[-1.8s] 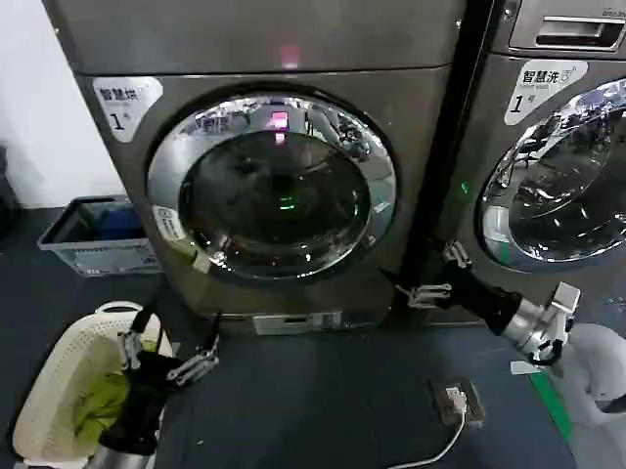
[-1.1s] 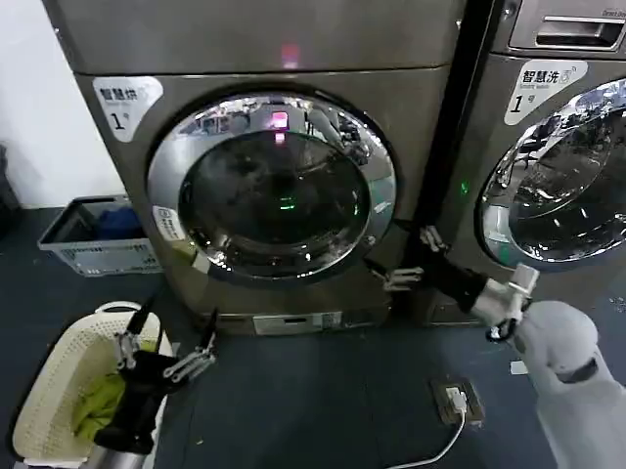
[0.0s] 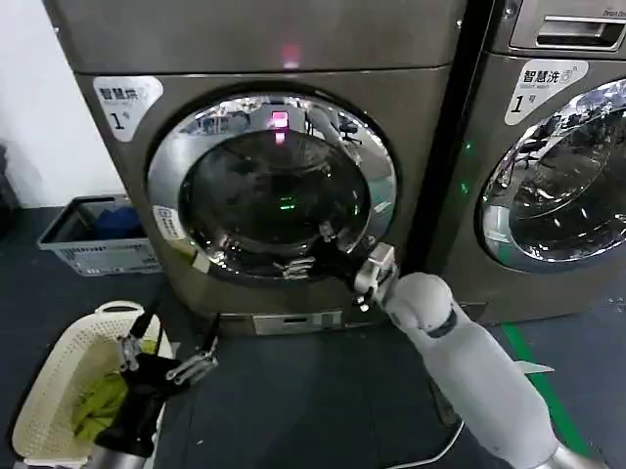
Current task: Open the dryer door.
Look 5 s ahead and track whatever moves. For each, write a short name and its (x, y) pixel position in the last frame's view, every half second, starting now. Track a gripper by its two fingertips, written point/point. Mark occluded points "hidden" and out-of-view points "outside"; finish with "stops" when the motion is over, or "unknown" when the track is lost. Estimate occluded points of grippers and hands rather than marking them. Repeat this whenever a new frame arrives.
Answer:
round chrome-rimmed dryer door: (273, 186) (273, 186) (273, 186) (273, 186) (273, 186) (273, 186) (271, 187) (266, 193) (259, 200) (252, 208) (251, 221)
left gripper: (158, 298)/(219, 312) (158, 298)/(219, 312) (159, 299)/(220, 312) (161, 300)/(221, 313) (161, 300)/(222, 314) (160, 300)/(221, 314) (159, 299)/(220, 313) (154, 301)/(216, 315) (135, 306)/(196, 319) (99, 315)/(155, 324) (66, 306)/(127, 313)
right gripper: (268, 261)/(298, 215) (236, 264)/(267, 215) (206, 260)/(239, 214) (185, 261)/(217, 216) (173, 262)/(203, 217) (162, 263)/(193, 218) (149, 264)/(184, 220) (143, 278)/(176, 229) (140, 299)/(168, 244) (132, 315)/(162, 262) (138, 346)/(166, 283)

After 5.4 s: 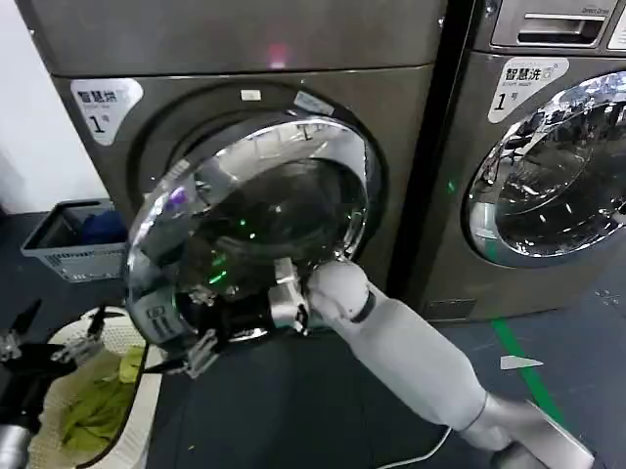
round chrome-rimmed dryer door: (249, 232) (260, 248) (279, 262) (298, 275) (303, 278) (304, 279) (316, 289) (349, 302) (395, 305) (443, 305) (491, 305)
left gripper: (40, 299)/(104, 304) (37, 290)/(103, 294) (61, 282)/(125, 287) (84, 273)/(148, 281) (133, 272)/(190, 288) (184, 274)/(233, 298) (221, 279)/(269, 322) (271, 295)/(312, 347) (324, 305)/(362, 361) (376, 313)/(415, 372) (428, 321)/(467, 384)
right gripper: (143, 371)/(168, 300) (176, 402)/(183, 320) (217, 426)/(218, 340) (258, 451)/(253, 360) (303, 419)/(295, 339) (355, 369)/(346, 303) (450, 295)/(483, 248) outside outside outside outside

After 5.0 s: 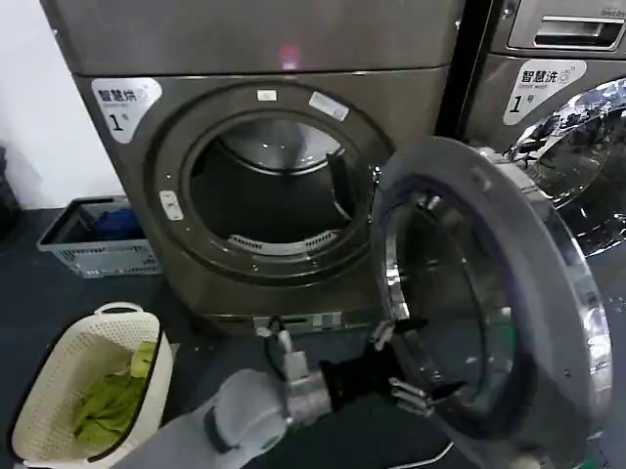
round chrome-rimmed dryer door: (491, 305) (514, 293) (522, 277) (523, 263) (522, 252) stops
left gripper: (428, 321)/(467, 384) (465, 312)/(502, 371) (486, 299)/(524, 353) (499, 284)/(538, 334) (504, 270)/(544, 316) (500, 263)/(541, 307) (488, 264)/(529, 310) (475, 266)/(515, 315) (413, 275)/(447, 324) (340, 286)/(366, 334) (266, 296)/(285, 345)

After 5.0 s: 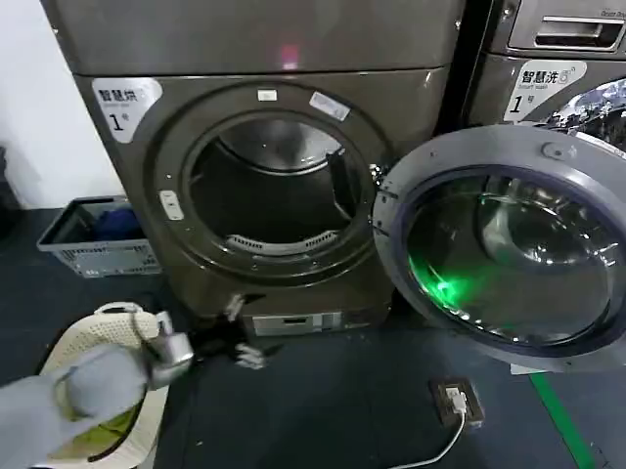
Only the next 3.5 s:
left gripper: (266, 296)/(285, 345) (211, 311)/(226, 360) (156, 327)/(167, 376) (113, 342)/(121, 391) (91, 354)/(97, 404) (88, 355)/(92, 404) (83, 358)/(86, 407) (78, 362)/(81, 410)

